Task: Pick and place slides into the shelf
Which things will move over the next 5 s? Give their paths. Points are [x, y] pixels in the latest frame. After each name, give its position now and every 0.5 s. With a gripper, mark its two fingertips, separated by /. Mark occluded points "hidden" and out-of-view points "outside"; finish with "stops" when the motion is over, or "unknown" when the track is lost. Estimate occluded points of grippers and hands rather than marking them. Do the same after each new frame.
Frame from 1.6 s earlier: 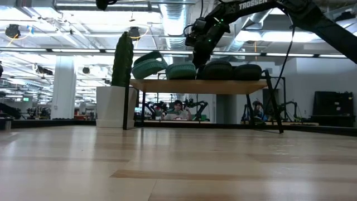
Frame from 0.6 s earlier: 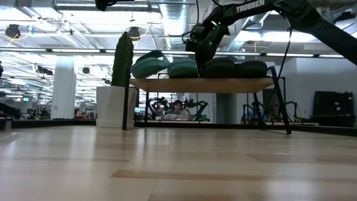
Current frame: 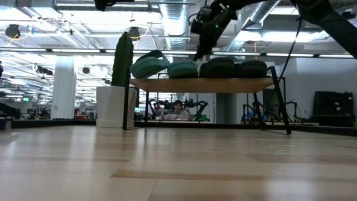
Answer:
teal slide: [150, 65] [148, 65] [147, 65] [146, 66] [145, 66] [145, 66] [141, 60] [142, 61] [144, 64] stops
teal slide: [183, 69] [182, 68] [181, 68] [179, 69] [177, 70] stops
black slide: [218, 68] [216, 68] [215, 69] [213, 69] [210, 69] stops
black slide: [250, 69] [249, 69] [247, 70] [244, 70] [242, 70] stops
wooden shelf with black legs: [204, 95] [203, 95] [202, 95] [200, 95] [197, 95] stops
robot's left gripper: [135, 1]/outside [135, 1]/outside [134, 2]/outside [133, 4]/outside [133, 6]/outside [133, 6]/outside [133, 6]/outside [132, 8]/outside [130, 11]/outside [124, 6]/outside [118, 7]/outside
robot's right gripper: [194, 59]/[194, 59] [174, 46]/[174, 46] [168, 60]/[168, 60] [163, 61]/[163, 61] [160, 52]/[160, 52] [159, 49]/[159, 49] [158, 71]/[158, 71] [163, 53]/[163, 53] [196, 39]/[196, 39] [207, 47]/[208, 49] [206, 44]/[207, 47]

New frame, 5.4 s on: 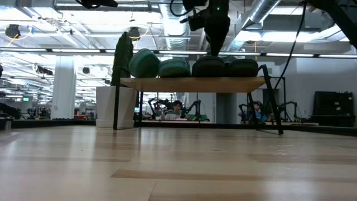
robot's left gripper: [118, 7]/outside [118, 7]/outside [118, 7]/outside [117, 7]/outside [116, 9]/outside [116, 9]/outside [117, 9]/outside [117, 9]/outside [117, 9]/outside [119, 21]/[120, 18] [134, 47]/[135, 50]
robot's right gripper: [214, 59]/[214, 60] [215, 63]/[216, 63] [216, 62]/[216, 63] [216, 62]/[216, 62] [216, 61]/[216, 61] [217, 58]/[217, 58] [183, 36]/[183, 36] [165, 48]/[165, 48] [149, 32]/[149, 32] [192, 29]/[193, 28] outside

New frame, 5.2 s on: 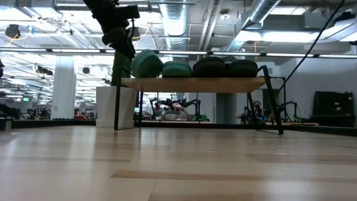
robot's left gripper: [135, 54]/[134, 58] [139, 50]/[139, 54] [137, 47]/[140, 54] [139, 53]/[142, 58] [143, 61]/[147, 67] [143, 63]/[144, 65] [142, 65]/[142, 65] [144, 56]/[144, 56] [141, 57]/[141, 57] [143, 57]/[144, 58] [143, 56]/[145, 58]

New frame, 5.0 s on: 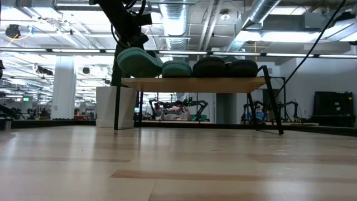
teal slide: [177, 69] [177, 69] [177, 69] [177, 69] [177, 69] [177, 69] [176, 69] [172, 70] stops
black slide: [209, 68] [209, 68] [209, 68] [209, 68] [209, 68] [209, 68] [208, 68] [204, 68] stops
black slide: [242, 69] [242, 69] [242, 69] [242, 69] [242, 69] [242, 69] [240, 69] [235, 69] [232, 70] [231, 70] [234, 70]
wooden shelf with black legs: [196, 94] [196, 94] [196, 94] [196, 94] [196, 94] [196, 94] [195, 94] [191, 95] stops
robot's left gripper: [143, 56]/[145, 58] [141, 55]/[146, 59] [139, 41]/[145, 43] outside outside outside outside outside stops
robot's right gripper: outside outside [222, 6]/[223, 7] [180, 15]/[180, 15] [159, 48]/[159, 48] [167, 57]/[167, 57] [166, 65]/[166, 65] [161, 68]/[161, 68] [159, 68]/[159, 68] [160, 72]/[160, 72] [163, 52]/[163, 52]

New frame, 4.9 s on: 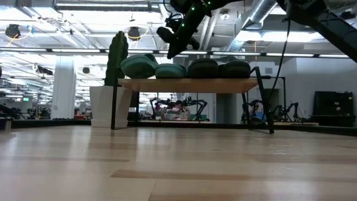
robot's right gripper: [167, 57]/[167, 57] [150, 59]/[150, 59] [148, 76]/[148, 76] [154, 82]/[154, 82] [155, 85]/[155, 85] [151, 71]/[151, 71] [152, 61]/[154, 62] [158, 62]/[158, 62] [160, 73]/[160, 74] [158, 61]/[158, 61] outside

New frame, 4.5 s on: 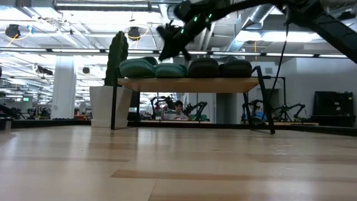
robot's left gripper: outside outside outside outside [85, 14]/[77, 1] [99, 48]/[94, 37] [100, 62]/[99, 53] stops
robot's right gripper: [158, 61]/[158, 61] outside outside [250, 9]/[250, 9] [264, 42]/[264, 42] [266, 56]/[266, 56] [267, 62]/[267, 62] stops

